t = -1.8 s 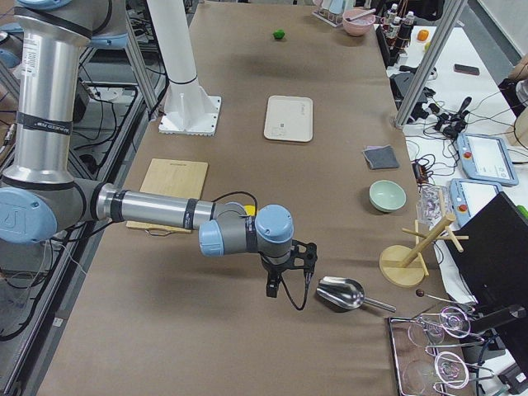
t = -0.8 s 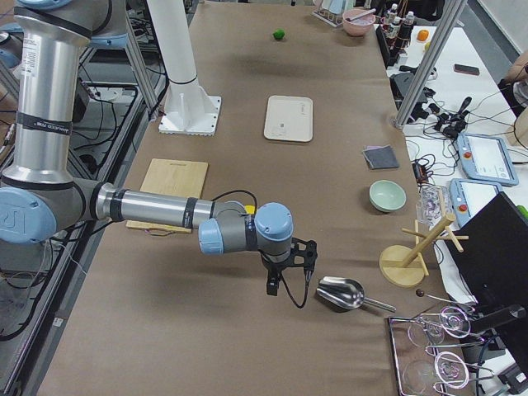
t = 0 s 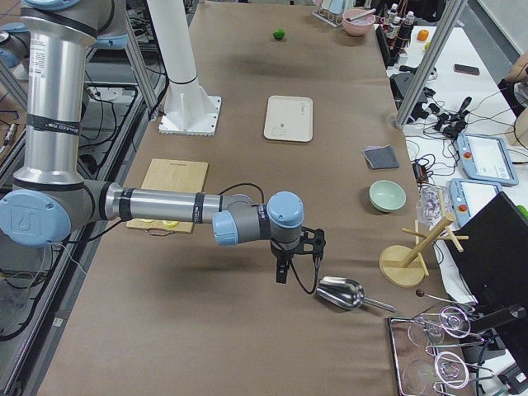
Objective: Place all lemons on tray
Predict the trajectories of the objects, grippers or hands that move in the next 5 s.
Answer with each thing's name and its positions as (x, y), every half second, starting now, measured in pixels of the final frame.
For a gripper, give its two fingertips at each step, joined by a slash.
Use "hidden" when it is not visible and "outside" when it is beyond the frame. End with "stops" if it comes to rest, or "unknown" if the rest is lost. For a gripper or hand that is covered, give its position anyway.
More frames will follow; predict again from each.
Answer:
yellow lemon: hidden hidden hidden (248, 215) (248, 215) (248, 215) (248, 215) (251, 206) (259, 189) (269, 170) (285, 143)
green lime: (279, 35) (279, 35) (279, 35) (279, 35) (279, 35) (280, 36) (280, 37) (287, 36) (300, 33) (311, 30) (314, 30)
left gripper: (280, 283)/(282, 275) (276, 260)/(278, 252) (272, 236)/(274, 229) (268, 217)/(269, 210) (260, 219)/(262, 210) (254, 221)/(257, 211) (249, 223)/(252, 212) (250, 216)/(253, 204) (258, 199)/(261, 187) (268, 180)/(270, 168) (286, 152)/(287, 141)
right gripper: outside outside outside (281, 34)/(280, 29) (281, 36)/(280, 31) (281, 37)/(280, 32) (282, 39)/(281, 33) (289, 38)/(288, 32) (302, 34)/(302, 29) (313, 31)/(314, 26) (315, 31)/(317, 26)

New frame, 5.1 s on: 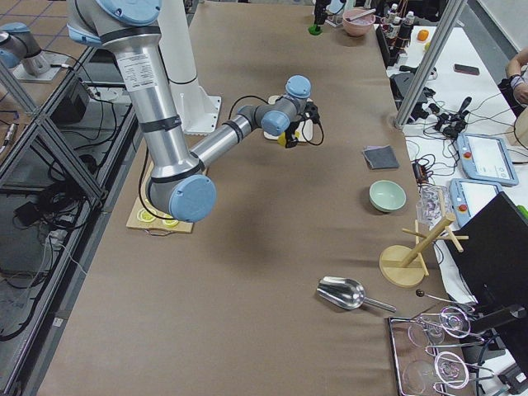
yellow lemon: (288, 139) (299, 129) (306, 124) (305, 127) stops
green lime: (314, 30) (308, 46) (302, 60) (299, 70) (295, 80) (294, 88) (293, 93) (291, 99) stops
left gripper: (290, 148)/(290, 136) (302, 136)/(300, 126) (309, 130)/(307, 121) (306, 133)/(305, 124) (304, 137)/(303, 127) (317, 133)/(316, 125) (316, 159)/(314, 151) (313, 187)/(312, 180) (310, 208)/(310, 201) (304, 231)/(304, 224) (297, 254)/(299, 247)
right gripper: (316, 31)/(318, 26) (310, 47)/(311, 42) (305, 62)/(306, 56) (301, 71)/(302, 66) (298, 81)/(299, 75) (296, 88)/(297, 83) (298, 87)/(300, 81) (301, 84)/(303, 79) (302, 79)/(305, 75) (297, 54)/(299, 49) (292, 28)/(294, 24)

